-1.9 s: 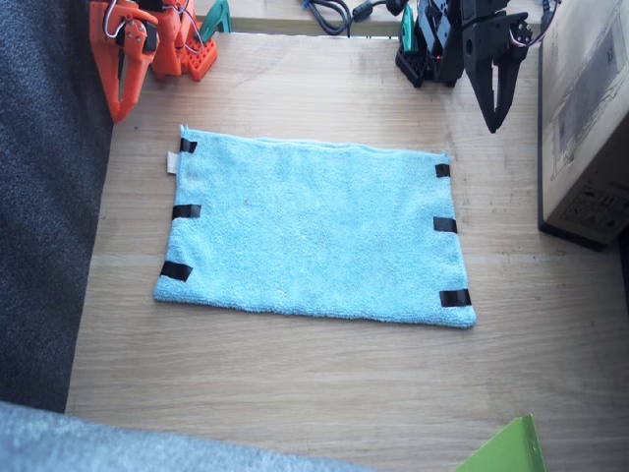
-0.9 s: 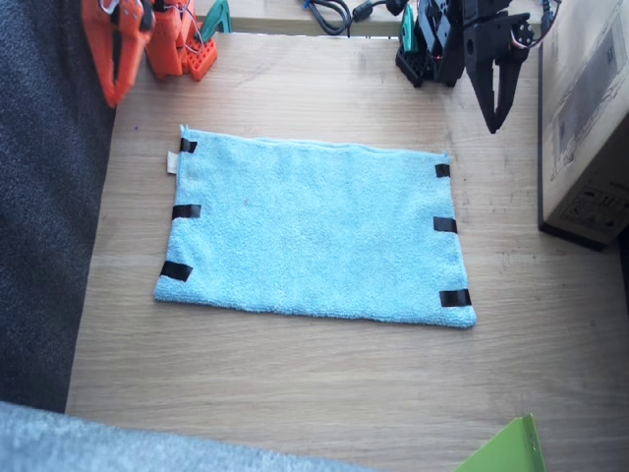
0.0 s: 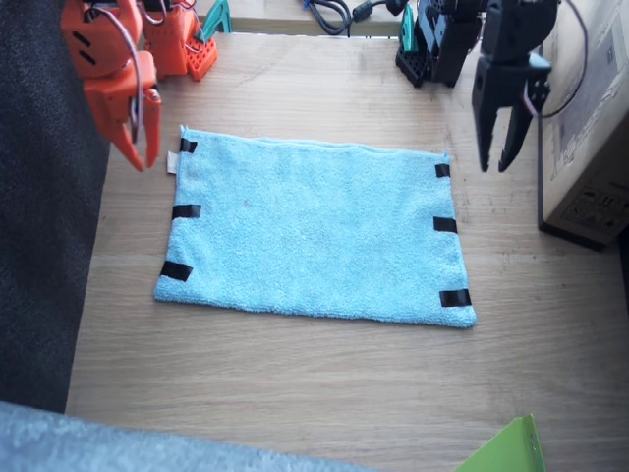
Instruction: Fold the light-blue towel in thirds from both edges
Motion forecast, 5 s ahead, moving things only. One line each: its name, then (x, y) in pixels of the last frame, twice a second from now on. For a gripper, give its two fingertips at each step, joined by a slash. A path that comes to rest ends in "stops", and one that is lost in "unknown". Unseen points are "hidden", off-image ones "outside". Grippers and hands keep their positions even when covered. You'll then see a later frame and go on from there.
left gripper: (141, 171)/(149, 167) (167, 174)/(188, 166) (168, 174)/(193, 165) (165, 184)/(191, 176) (165, 185)/(191, 176) (166, 184)/(191, 175) stops
right gripper: (485, 172)/(500, 172) (467, 178)/(492, 179) (466, 180)/(490, 182) (464, 180)/(489, 182) (447, 190)/(474, 194) (437, 185)/(462, 191) (435, 186)/(461, 192) (439, 188)/(464, 194) (439, 192)/(464, 198) (438, 198)/(461, 203) (437, 199)/(461, 204)

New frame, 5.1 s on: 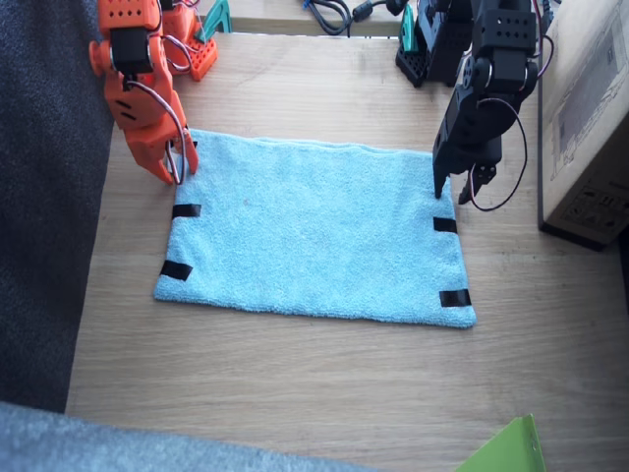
light-blue towel: (314, 229) (314, 229) (315, 230) (318, 230) (328, 232) (343, 232) (351, 230) (351, 228) (351, 227) (348, 225) (327, 227)
left gripper: (171, 184)/(193, 174) (176, 182)/(186, 177) (188, 171)/(195, 166) (203, 158)/(209, 151) (230, 155)/(236, 147) (260, 163)/(265, 155) (293, 164)/(297, 157) (264, 170)/(273, 160) (235, 175)/(250, 164) (212, 180)/(231, 166) (204, 180)/(222, 165)
right gripper: (437, 199)/(461, 204) (437, 196)/(446, 195) (437, 193)/(444, 191) (437, 190)/(444, 188) (436, 190)/(443, 187) (436, 193)/(443, 190) (436, 193)/(443, 190) (431, 176)/(438, 173) (427, 159)/(433, 157) (414, 144)/(421, 143) (366, 151)/(373, 154)

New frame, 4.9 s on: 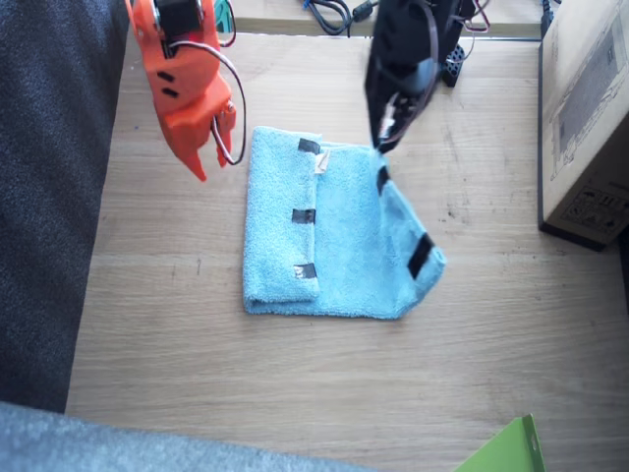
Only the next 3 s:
left gripper: (204, 181)/(223, 166) (200, 174)/(219, 161) (204, 171)/(222, 158) (171, 161)/(181, 153) (135, 142)/(141, 139) (127, 127)/(135, 127) (126, 125)/(130, 123)
right gripper: (375, 149)/(381, 151) (329, 155)/(342, 165) (337, 122)/(359, 144) (429, 122)/(445, 134) (501, 135)/(505, 133) (484, 134)/(487, 133) (484, 134)/(487, 133)

